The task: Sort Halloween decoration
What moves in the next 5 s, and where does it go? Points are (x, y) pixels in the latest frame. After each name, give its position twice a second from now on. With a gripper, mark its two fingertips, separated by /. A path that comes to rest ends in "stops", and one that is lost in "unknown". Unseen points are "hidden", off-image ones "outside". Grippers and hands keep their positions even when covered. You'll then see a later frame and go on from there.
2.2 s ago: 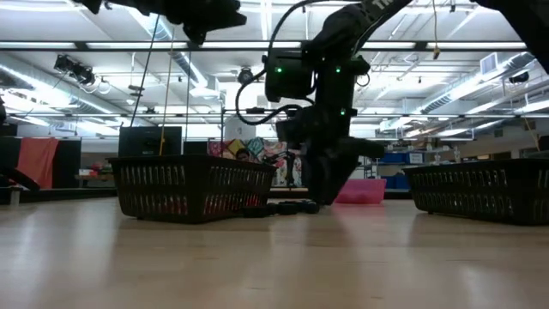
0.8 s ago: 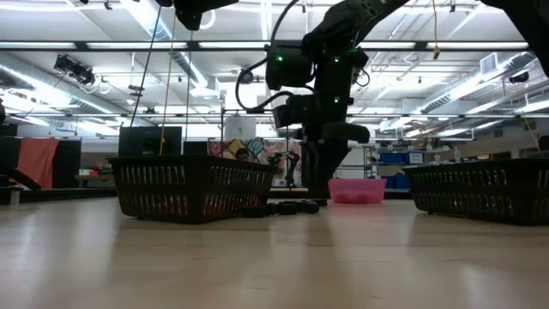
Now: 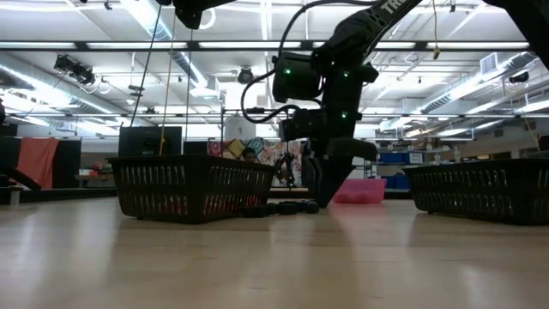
small black decoration: (316, 203) (318, 195) (386, 162) (427, 142) hidden hidden hidden hidden hidden hidden hidden
small black decoration: (306, 204) (306, 204) (306, 204) (306, 204) (306, 204) (306, 204) (306, 204) (333, 205) (346, 205) (353, 205) (353, 205)
robot's right gripper: (320, 207)/(319, 206) (326, 193)/(325, 193) (423, 146)/(420, 146) (477, 136)/(468, 139) (384, 138)/(377, 140) (306, 176)/(299, 172) (309, 204)/(302, 198) (314, 209)/(309, 206) (331, 205)/(330, 205) (335, 187)/(334, 187) (344, 192)/(351, 190)

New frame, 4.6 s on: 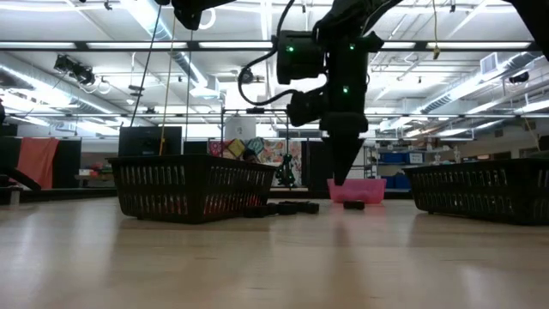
small black decoration: (353, 205) (353, 205) (355, 205) (365, 203) (390, 150) hidden hidden hidden hidden hidden hidden
small black decoration: (298, 207) (298, 207) (298, 207) (298, 207) (298, 207) (298, 207) (298, 207) (298, 207) (301, 207) (305, 207) (313, 207)
robot's left gripper: outside outside outside outside (231, 4)/outside (232, 2)/outside (232, 2)/outside (232, 4)/outside stops
robot's right gripper: (338, 184)/(338, 183) (347, 196)/(355, 193) (354, 208)/(357, 206) (362, 204)/(363, 204) (375, 147)/(375, 148) (472, 149)/(465, 149) (368, 129)/(368, 129) (302, 173)/(305, 173) (294, 204)/(301, 199) (297, 212)/(301, 207) (310, 201)/(311, 200)

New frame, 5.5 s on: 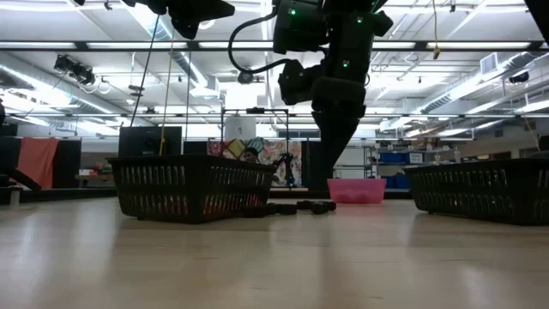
small black decoration: (324, 206) (323, 206) (322, 206) (341, 182) (372, 145) hidden hidden hidden hidden hidden hidden
small black decoration: (307, 205) (307, 205) (305, 205) (303, 206) (303, 206) (303, 206) (303, 206) (303, 206) (303, 206) (292, 206) (288, 206)
robot's right gripper: (325, 170)/(326, 170) (329, 205)/(330, 203) (325, 213)/(325, 213) (333, 187)/(333, 187) (432, 125)/(432, 127) (497, 157)/(493, 159) (389, 133)/(389, 138) (329, 187)/(330, 188) (304, 196)/(307, 195) (310, 211)/(313, 209) (304, 203)/(304, 201)

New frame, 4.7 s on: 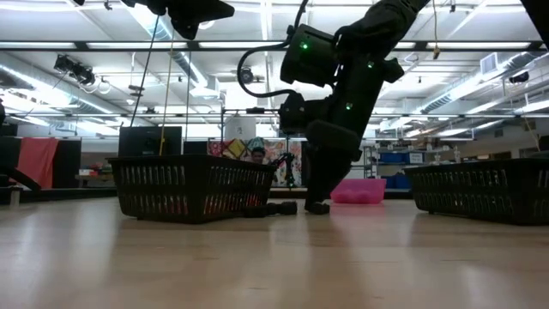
small black decoration: (319, 209) (316, 209) (317, 209) (316, 209) (314, 209) (319, 202) (329, 188) (340, 175) (401, 148) hidden hidden
robot's left gripper: (231, 8)/outside (231, 10)/outside (232, 17)/(227, 4) stops
robot's right gripper: (309, 212)/(312, 211) (303, 201)/(304, 200) (309, 198)/(312, 197) (304, 202)/(310, 199) (313, 220)/(319, 215) (317, 223)/(318, 221) (317, 214)/(318, 213) (341, 190)/(341, 190) (418, 131)/(418, 132) (484, 161)/(481, 161) (484, 168)/(481, 166)

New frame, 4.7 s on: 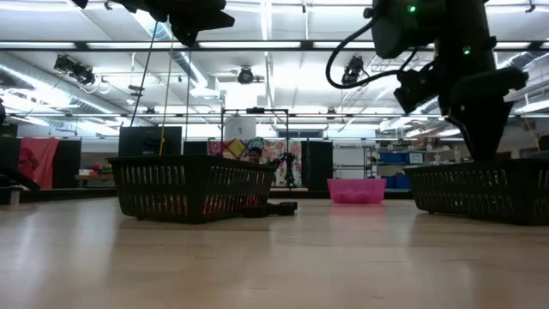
small black decoration: (288, 206) (288, 206) (288, 206) (288, 206) (288, 206) (288, 206) (288, 206) (288, 206) (304, 207) (317, 199) (358, 164)
robot's right gripper: (488, 167)/(484, 166) (487, 167)/(482, 166) (411, 131)/(408, 135) (326, 113)/(327, 119) (306, 121)/(308, 127) (300, 160)/(304, 163) (282, 205)/(288, 200) (285, 217)/(288, 215) (293, 213)/(294, 212) (303, 207)/(304, 206) (340, 166)/(340, 167)

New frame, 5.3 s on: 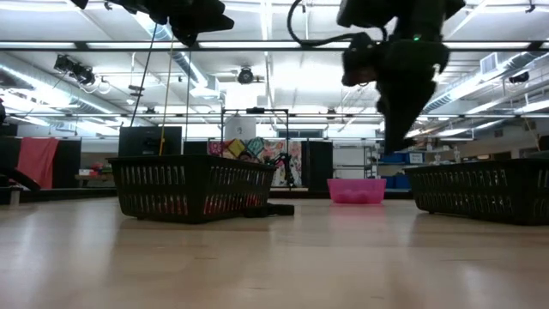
small black decoration: (404, 144) (437, 149) hidden hidden hidden hidden hidden hidden hidden hidden hidden
small black decoration: (282, 210) (282, 210) (282, 210) (282, 210) (282, 210) (282, 210) (291, 206) (302, 201) (341, 174) (425, 126) hidden
robot's right gripper: (388, 150)/(386, 153) (427, 157)/(423, 159) (429, 157)/(426, 159) (431, 157)/(428, 160) (343, 139)/(346, 145) (297, 184)/(298, 185) (277, 215)/(279, 210) (282, 217)/(282, 216) (342, 175)/(341, 175) (447, 121)/(443, 125) (446, 124)/(439, 132)

